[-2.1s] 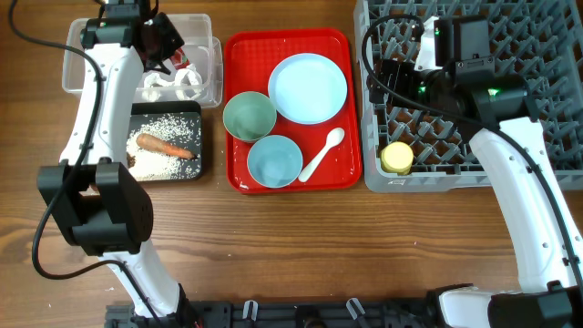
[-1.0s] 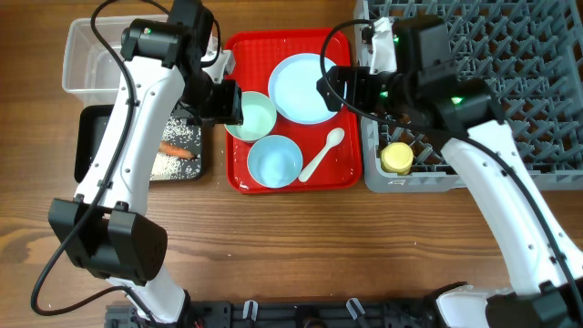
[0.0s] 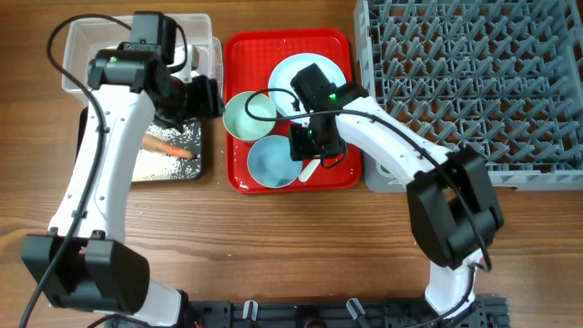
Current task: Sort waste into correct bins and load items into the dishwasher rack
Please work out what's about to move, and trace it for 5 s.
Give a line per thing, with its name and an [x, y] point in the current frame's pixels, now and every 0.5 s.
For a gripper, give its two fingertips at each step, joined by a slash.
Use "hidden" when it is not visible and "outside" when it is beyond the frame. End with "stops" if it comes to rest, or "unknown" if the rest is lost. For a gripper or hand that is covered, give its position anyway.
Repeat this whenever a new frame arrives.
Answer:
blue bowl: [275, 161] [275, 160] [278, 161] [281, 162] hidden hidden hidden hidden [410, 7] [394, 21] [385, 34]
robot's left gripper: [192, 115]/[223, 108] [156, 109]/[200, 94] [150, 104]/[194, 89] [134, 101]/[181, 87] stops
robot's right gripper: [293, 156]/[310, 155] [294, 155]/[310, 153] [295, 152]/[304, 149] [303, 153]/[303, 153] outside outside [450, 52]/[451, 52] outside outside [378, 4]/outside [266, 78]/[300, 57]

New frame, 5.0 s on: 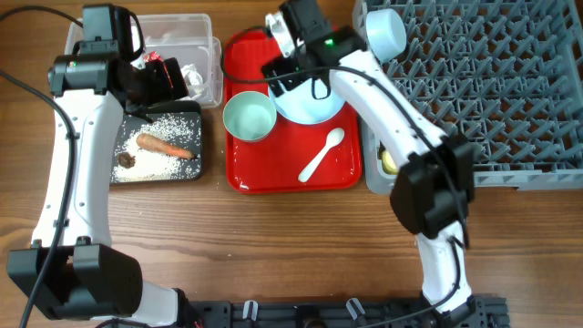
green bowl: [250, 117] [250, 118] [250, 126] [282, 113] [450, 49] [427, 72] [413, 93] [397, 115] stops
light blue plate: [308, 88] [308, 88] [308, 88] [308, 88] [308, 88] [308, 88] [308, 88] [308, 88] [306, 87] [331, 67] [401, 19]
robot's right gripper: [266, 78]/[300, 57] [269, 126]/[280, 126] [276, 122]/[276, 122] [283, 122]/[283, 122] [459, 49]/[460, 49] [428, 67]/[429, 67] [359, 105]/[382, 71] [275, 82]/[316, 78] [314, 104]/[335, 116] [312, 116]/[312, 117] [433, 5]/[433, 5]

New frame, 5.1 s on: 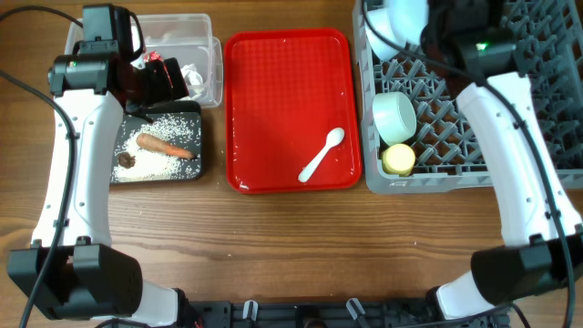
light blue plate: [414, 9] [442, 49] stops
white plastic spoon: [322, 154] [322, 154] [322, 154] [322, 154] [328, 147] [330, 145] [336, 134] [371, 120] [467, 126] [461, 149] [461, 149]
robot's right gripper: outside [474, 19]/[475, 18] [333, 69]/[366, 62] [324, 142]/[347, 146] [325, 134]/[335, 136] [324, 126]/[344, 128] [329, 123]/[341, 124] [380, 70]/[395, 74] [491, 92]/[502, 111] [438, 93]/[488, 109] [422, 108]/[476, 101]

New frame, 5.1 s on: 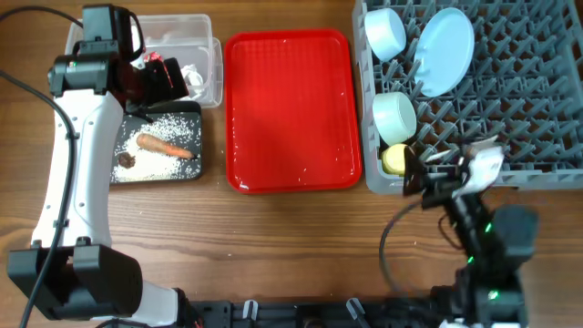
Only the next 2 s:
robot's left gripper: [133, 100]/[181, 86] [133, 100]/[180, 86] [133, 101]/[180, 87] [109, 105]/[169, 100] [148, 175]/[197, 174]
robot's right gripper: [407, 148]/[456, 137] [410, 169]/[458, 163] stops

